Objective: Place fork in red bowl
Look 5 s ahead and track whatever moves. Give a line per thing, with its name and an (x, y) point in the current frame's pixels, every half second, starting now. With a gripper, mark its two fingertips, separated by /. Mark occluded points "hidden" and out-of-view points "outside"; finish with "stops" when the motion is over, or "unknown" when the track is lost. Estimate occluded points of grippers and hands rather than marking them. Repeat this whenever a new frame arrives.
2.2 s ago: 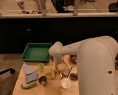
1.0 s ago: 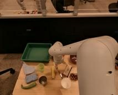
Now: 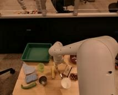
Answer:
robot's right gripper: (65, 65)/(54, 70) (65, 65)/(54, 70) (65, 65)/(54, 70) (65, 65)/(55, 70) (64, 66)/(56, 70) (64, 66)/(56, 70) (64, 67)/(57, 70) (63, 68)/(56, 73) (62, 70)/(55, 74) (61, 70)/(55, 75) (60, 71)/(54, 76)

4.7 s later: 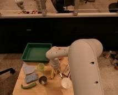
metal fork: (59, 73) (59, 73) (58, 73) (59, 74) (59, 73) (59, 72) (59, 71) (60, 67) (60, 65) hidden hidden
robot's right gripper: (61, 71)/(55, 76) (60, 71)/(54, 76) (60, 72)/(56, 75) (59, 73)/(57, 74) (59, 72)/(57, 74) (59, 71)/(57, 72) (59, 70)/(57, 71) (60, 66)/(58, 68) (60, 62)/(58, 64) (60, 58)/(57, 59) (63, 56)/(61, 57)

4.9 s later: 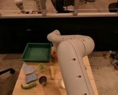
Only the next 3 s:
robot's right gripper: (62, 56)/(60, 57) (64, 59)/(62, 60) (63, 58)/(61, 60) (63, 55)/(61, 56) (62, 55)/(60, 56) (63, 54)/(58, 57) (65, 53)/(56, 58)

